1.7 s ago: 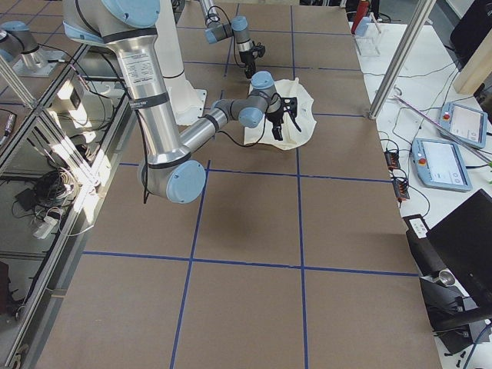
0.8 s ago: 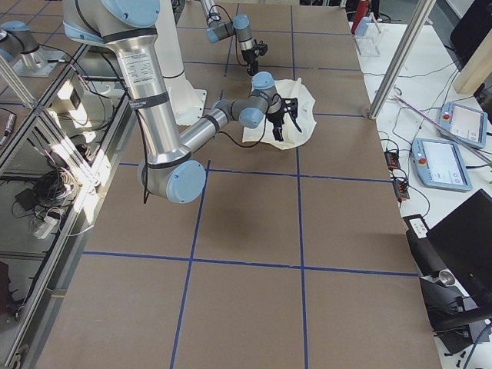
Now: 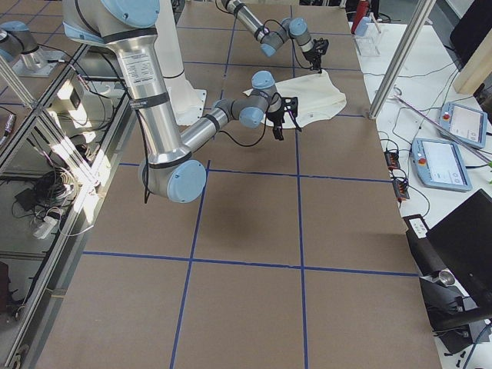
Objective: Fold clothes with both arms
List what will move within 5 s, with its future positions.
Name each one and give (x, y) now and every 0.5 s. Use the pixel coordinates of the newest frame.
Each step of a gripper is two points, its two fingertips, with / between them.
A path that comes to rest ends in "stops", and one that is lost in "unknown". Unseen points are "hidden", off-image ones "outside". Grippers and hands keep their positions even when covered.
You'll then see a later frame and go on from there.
cream shirt: (300, 99) (303, 100) (306, 100) (309, 101) (308, 101) (308, 101) (304, 103) (291, 109) (279, 115) (276, 116) (275, 117)
robot's left gripper: (320, 72)/(320, 73) (335, 69)/(333, 73) (327, 60)/(323, 69) (326, 60)/(322, 69) (325, 60)/(321, 69) (324, 60)/(320, 69) stops
robot's right gripper: (283, 124)/(282, 139) (285, 119)/(283, 135) (295, 107)/(289, 120) (285, 109)/(280, 118) (280, 115)/(275, 122) (278, 116)/(274, 122) (276, 119)/(276, 120) (255, 120)/(255, 120) (237, 129)/(237, 129) (235, 127)/(232, 133) (229, 117)/(229, 129)

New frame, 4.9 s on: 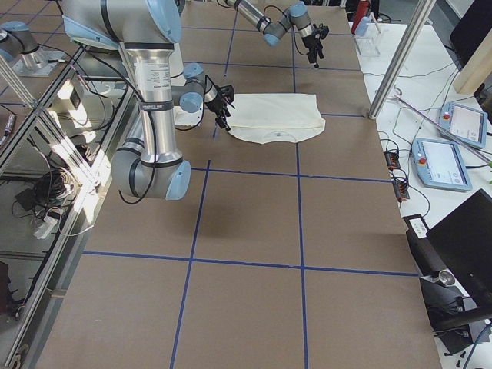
robot's left gripper: (322, 59)/(317, 68) (322, 60)/(317, 68) (321, 60)/(316, 69) (320, 60)/(316, 69) (320, 60)/(315, 69) (320, 60)/(315, 69) (319, 61)/(314, 70) (319, 62)/(314, 70) (319, 62)/(314, 71) (316, 63)/(312, 70) (290, 67)/(288, 70)
robot's right gripper: (230, 117)/(230, 130) (226, 116)/(230, 127) (228, 117)/(231, 124) (226, 118)/(229, 124) (226, 119)/(228, 122) (227, 119)/(227, 119) (228, 122)/(228, 122) (227, 131)/(227, 131) (227, 125)/(227, 131) (235, 110)/(235, 125) (240, 113)/(236, 131)

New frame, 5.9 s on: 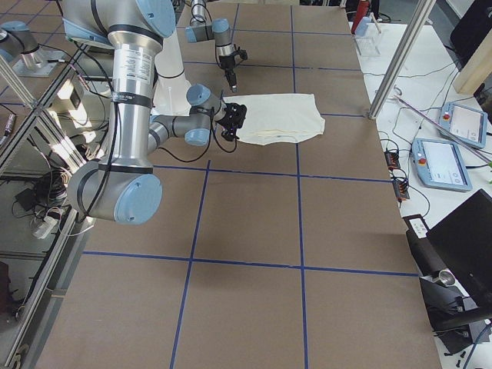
robot's left gripper: (233, 90)/(235, 93) (226, 95)/(229, 98) (226, 96)/(229, 99) (227, 97)/(229, 101) (227, 98)/(229, 101) (225, 99)/(227, 102) stops

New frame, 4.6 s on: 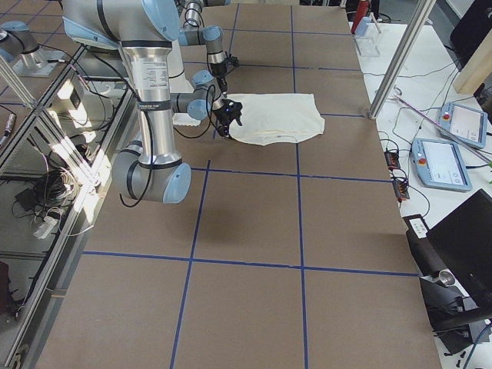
cream shirt: (274, 118) (274, 118) (274, 118) (274, 118) (274, 118) (273, 117) (272, 116) (260, 109) (245, 106) (249, 110) (253, 113)
robot's left gripper: (226, 99)/(226, 99) (225, 99)/(225, 99) (225, 98)/(225, 99) (225, 98)/(225, 99) (225, 98)/(225, 99) (225, 98)/(225, 98) (224, 93)/(224, 93) (217, 71)/(217, 71) (214, 57)/(214, 57) (231, 65)/(231, 65) (252, 73)/(252, 73)
robot's right gripper: (241, 126)/(231, 138) (239, 128)/(231, 140) (240, 131)/(232, 142) (239, 131)/(232, 141) (238, 133)/(234, 139) (237, 135)/(237, 135) (238, 130)/(238, 131) (226, 105)/(225, 105) (213, 94)/(213, 94) (232, 103)/(231, 103) (254, 112)/(254, 113)

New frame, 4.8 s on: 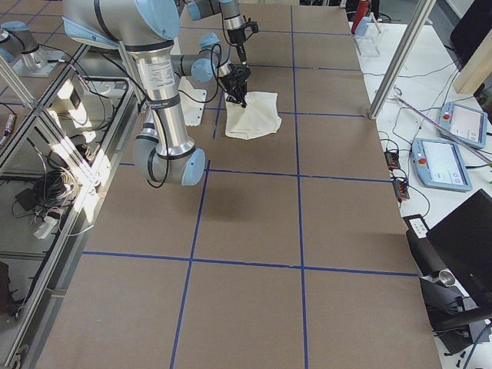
cream shirt: (251, 112) (255, 114) (258, 116) (259, 117) (259, 117) (259, 117) (259, 117) (262, 118) (265, 119) stops
robot's left gripper: (245, 69)/(246, 70) (258, 78)/(258, 78) (261, 88)/(262, 88) (262, 89)/(262, 90) (272, 72)/(270, 79) (274, 70)/(271, 76) (274, 70)/(271, 76) (274, 70)/(271, 76) (274, 74)/(271, 80) (267, 86)/(261, 88) (254, 93)/(248, 92)
robot's right gripper: (245, 107)/(245, 108) (263, 121)/(263, 121) (269, 130)/(268, 130) (274, 130)/(272, 133) (276, 109)/(272, 122) (263, 107)/(261, 119) (264, 118)/(265, 129) (289, 133)/(290, 144) (304, 121)/(304, 136) (307, 118)/(307, 132) (307, 118)/(307, 133)

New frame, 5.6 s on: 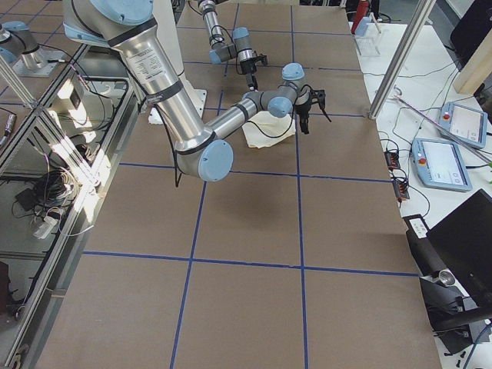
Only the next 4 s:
robot's left gripper: (257, 97)/(254, 96) (248, 101)/(246, 99) (239, 102)/(236, 99) (233, 100)/(229, 96) (238, 92)/(235, 86) (251, 92)/(251, 88) (264, 95)/(265, 94) (266, 98)/(267, 98) (266, 100)/(267, 100)

